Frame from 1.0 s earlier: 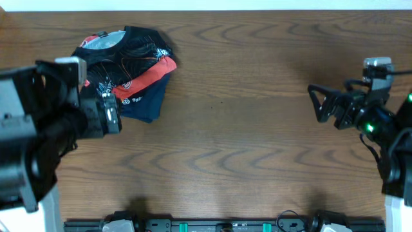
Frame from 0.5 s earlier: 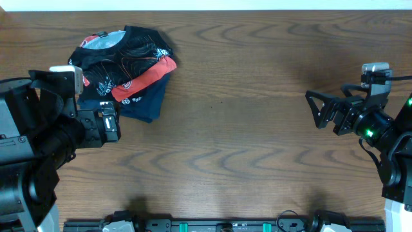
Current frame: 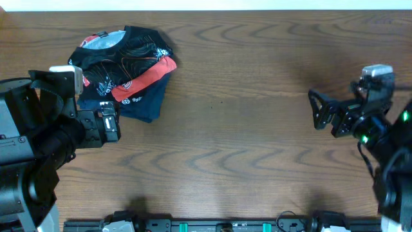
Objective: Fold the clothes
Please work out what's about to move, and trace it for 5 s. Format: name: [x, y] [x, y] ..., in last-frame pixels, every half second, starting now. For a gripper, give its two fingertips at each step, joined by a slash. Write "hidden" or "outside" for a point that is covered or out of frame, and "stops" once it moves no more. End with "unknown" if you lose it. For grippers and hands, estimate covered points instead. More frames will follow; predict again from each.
robot's left gripper: [71, 105]/[118, 105] [71, 105]/[118, 105] [71, 105]/[118, 105] [71, 105]/[118, 105] [73, 105]/[119, 105] [59, 82]/[113, 87] [92, 116]/[134, 119] [96, 121]/[137, 123] stops
robot's right gripper: [311, 91]/[349, 83] [298, 133]/[335, 121] [290, 136]/[325, 125] stops

